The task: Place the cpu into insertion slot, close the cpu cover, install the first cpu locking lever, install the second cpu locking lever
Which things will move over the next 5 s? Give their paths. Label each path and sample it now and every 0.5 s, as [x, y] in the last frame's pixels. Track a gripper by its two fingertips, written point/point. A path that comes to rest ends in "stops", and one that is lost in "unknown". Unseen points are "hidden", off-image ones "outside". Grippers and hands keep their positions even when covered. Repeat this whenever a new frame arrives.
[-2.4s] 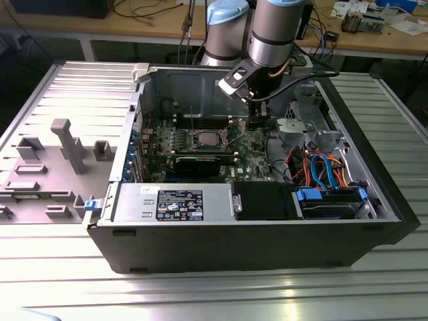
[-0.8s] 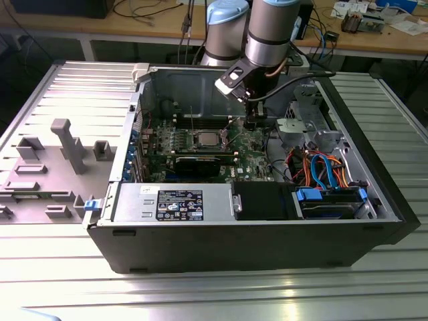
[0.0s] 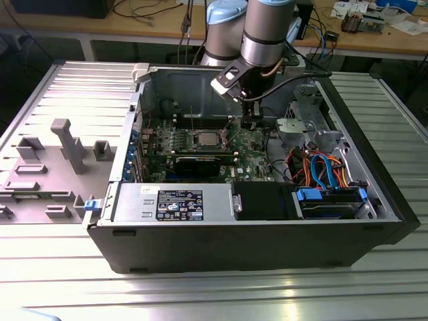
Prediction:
gripper: [245, 127]/[245, 127] [245, 127]/[245, 127] [245, 127]/[245, 127] [244, 127]/[244, 127] [243, 127]/[243, 127] [242, 127]/[242, 127] [241, 127]/[241, 127] [240, 127]/[239, 127] [238, 127]/[238, 127] stops

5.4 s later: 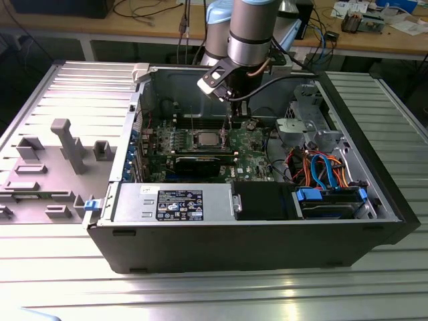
metal CPU socket cover: [226, 130] [226, 130] [225, 130] [225, 130] [224, 130] [224, 130] [222, 131] [211, 137] stops
gripper: [235, 127]/[235, 127] [234, 127]/[234, 127] [234, 127]/[234, 127] [233, 127]/[233, 127] [232, 127]/[232, 127] [231, 127]/[231, 127] [231, 127]/[231, 127] [230, 127]/[230, 127] [229, 127]/[229, 127] [226, 127]/[226, 127] [219, 127]/[219, 127]

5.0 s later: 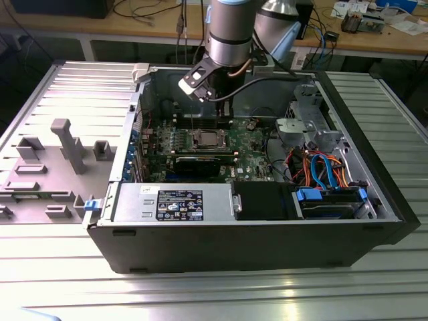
gripper: [219, 127]/[219, 127] [215, 127]/[215, 127] [210, 128]/[210, 127] [205, 128]/[205, 128] [201, 131]/[201, 130] [201, 131]/[201, 131] [200, 134]/[200, 133] [199, 136]/[199, 136] stops

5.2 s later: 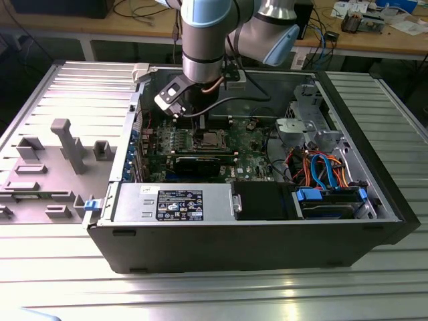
gripper: [199, 138]/[199, 138] [202, 138]/[202, 138] [207, 138]/[207, 138] [210, 138]/[210, 138] [210, 138]/[210, 138] [210, 138]/[210, 138] [210, 138]/[210, 138] [211, 134]/[211, 134] [211, 131]/[211, 131] [211, 128]/[211, 128] [211, 127]/[211, 127]

